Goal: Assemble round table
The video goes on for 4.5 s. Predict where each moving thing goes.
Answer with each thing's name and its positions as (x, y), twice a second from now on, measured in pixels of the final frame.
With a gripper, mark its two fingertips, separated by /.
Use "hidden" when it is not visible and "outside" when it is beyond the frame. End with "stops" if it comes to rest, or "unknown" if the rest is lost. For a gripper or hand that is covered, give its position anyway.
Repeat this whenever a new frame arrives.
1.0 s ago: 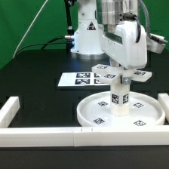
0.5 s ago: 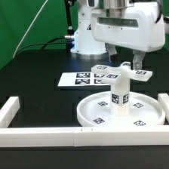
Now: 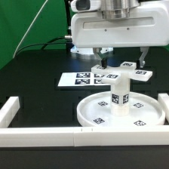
gripper: (107, 66)/(137, 66) (107, 68)/(136, 65) (106, 69)/(133, 65) (107, 73)/(135, 70) (107, 76)/(133, 73) (110, 74)/(131, 74) (112, 73)/(131, 77) (115, 72)/(127, 78) (115, 72)/(126, 78) (117, 57)/(132, 62)

